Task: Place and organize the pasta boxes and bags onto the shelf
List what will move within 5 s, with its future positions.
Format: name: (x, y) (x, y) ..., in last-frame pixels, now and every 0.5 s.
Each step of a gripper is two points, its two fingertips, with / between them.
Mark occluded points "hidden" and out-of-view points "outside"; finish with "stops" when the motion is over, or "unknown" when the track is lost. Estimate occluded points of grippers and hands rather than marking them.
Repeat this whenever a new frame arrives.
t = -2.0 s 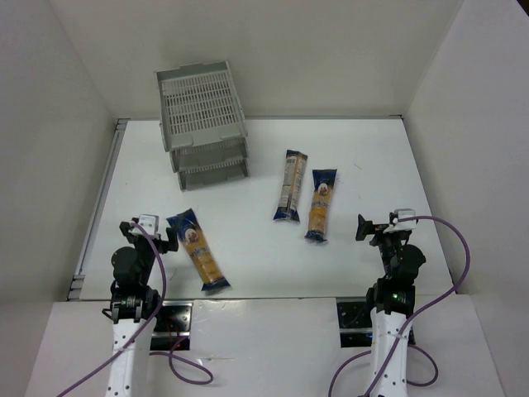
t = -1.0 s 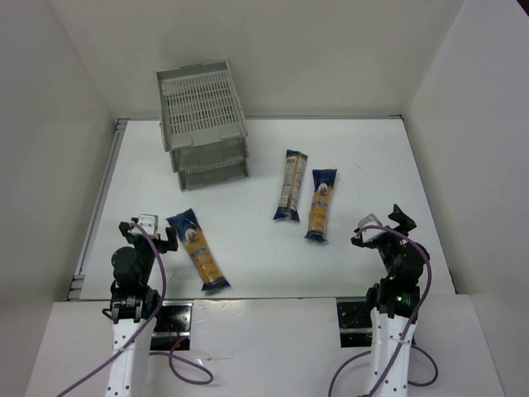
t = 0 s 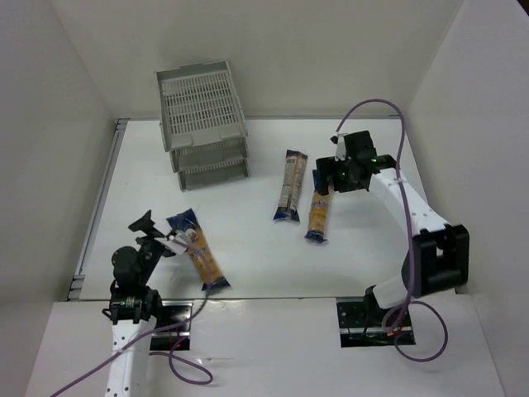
blue and yellow spaghetti bag: (320, 205) (319, 205) (313, 184) (307, 149) (281, 97) (241, 100) (224, 107) (219, 111) (195, 88) (195, 86) (204, 99)
robot's left gripper: (151, 211)/(173, 228) (129, 177)/(156, 194) (145, 193)/(173, 195) (167, 176)/(192, 183) (225, 145)/(237, 152) (229, 119)/(241, 124) (230, 118)/(241, 122) (234, 129)/(239, 130) (208, 104)/(214, 100) (203, 100)/(210, 96) (166, 73)/(189, 69)
robot's right gripper: (319, 192)/(345, 188) (308, 205)/(330, 208) (312, 204)/(321, 206) (300, 161)/(308, 163) (265, 88)/(271, 88) (227, 104)/(232, 106) (215, 109)/(220, 110) (210, 112)/(216, 113) (226, 76)/(244, 78) (234, 93)/(253, 95) (262, 122)/(289, 121)

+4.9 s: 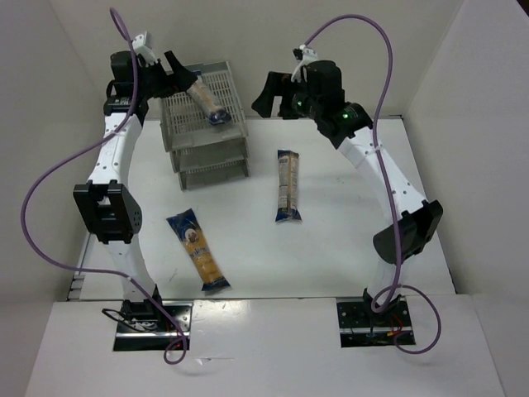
spaghetti bag with white label: (288, 186) (288, 186) (288, 186) (285, 190) (285, 212) (281, 217) (265, 186) (247, 167) (234, 168) (214, 160) (209, 155)
robot's left gripper: (175, 82)/(196, 77) (128, 82)/(161, 83) (128, 152)/(157, 147) (120, 162)/(148, 154) (118, 161)/(145, 152) (123, 169)/(148, 159) (133, 171)/(157, 163) (142, 171)/(166, 167) (135, 167)/(161, 162) (131, 163)/(157, 158) (156, 172)/(182, 178)
robot's right gripper: (253, 106)/(279, 106) (282, 189)/(308, 184) (279, 197)/(303, 191) (278, 191)/(288, 189) (287, 214)/(294, 213) (286, 227)/(292, 226) (265, 180)/(270, 179) (248, 168)/(254, 168) (234, 169)/(242, 168) (212, 161)/(222, 160) (203, 160)/(213, 158)

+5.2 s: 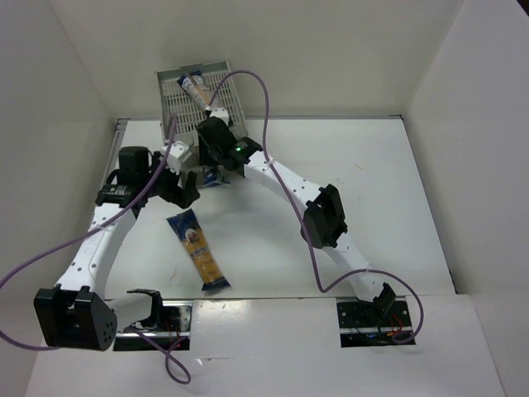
spaghetti bag with white label: (207, 153) (207, 152) (209, 149) (207, 144) (201, 144) (199, 142) (198, 135) (197, 130) stops
robot's left gripper: (177, 180)/(199, 194) (184, 175)/(206, 189) (187, 174)/(210, 185) (190, 156)/(214, 167) (167, 140)/(197, 147) (132, 146)/(164, 146) (126, 153)/(158, 150) (117, 154)/(150, 150) (98, 180)/(131, 170) (99, 184)/(131, 174) (98, 186)/(130, 175)
robot's right gripper: (202, 157)/(212, 156) (202, 156)/(212, 156) (203, 155)/(215, 155) (209, 149)/(229, 148) (227, 178)/(227, 178) (202, 188)/(202, 188) (200, 165)/(200, 165) (180, 167)/(199, 153) (183, 252)/(200, 228) (194, 268)/(215, 250) (190, 272)/(199, 264)

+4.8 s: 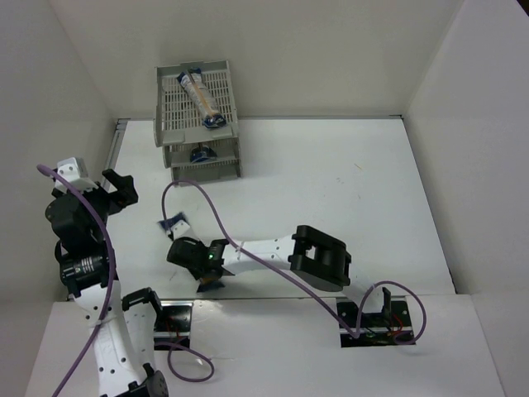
blue and yellow spaghetti bag: (192, 252) (197, 241) (213, 218) (228, 204) (232, 207) (232, 215) (232, 216) (219, 220) (209, 213) (213, 197) (209, 187)
robot's left gripper: (99, 186)/(130, 175) (101, 185)/(131, 175) (105, 175)/(133, 165) (103, 173)/(131, 164) (103, 173)/(132, 163) (106, 176)/(133, 167) (109, 181)/(136, 172) (107, 181)/(135, 172) (108, 181)/(136, 171) (108, 180)/(136, 171) (111, 177)/(139, 169)
robot's right gripper: (196, 269)/(202, 263) (204, 255)/(212, 249) (217, 222)/(226, 218) (231, 206)/(240, 203) (227, 186)/(235, 183) (222, 201)/(244, 190) (230, 232)/(246, 218) (223, 230)/(230, 224) (209, 228)/(217, 222) (215, 206)/(224, 201) (208, 194)/(217, 190)

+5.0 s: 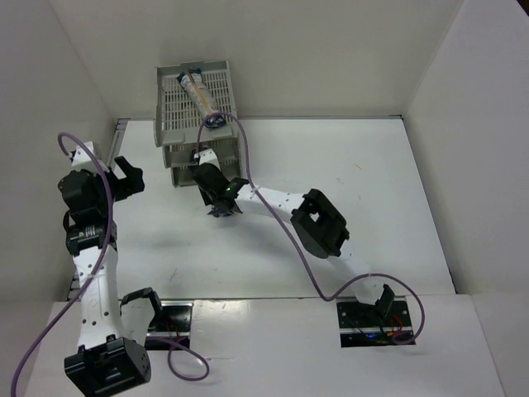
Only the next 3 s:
blue and yellow spaghetti bag: (209, 186) (207, 182) (207, 180) (205, 163) (203, 150) stops
robot's right gripper: (208, 194)/(217, 190) (199, 191)/(223, 183) (219, 218)/(219, 218) (212, 184)/(212, 184) (202, 201)/(213, 191) (302, 219)/(313, 193) (395, 228)/(424, 213)

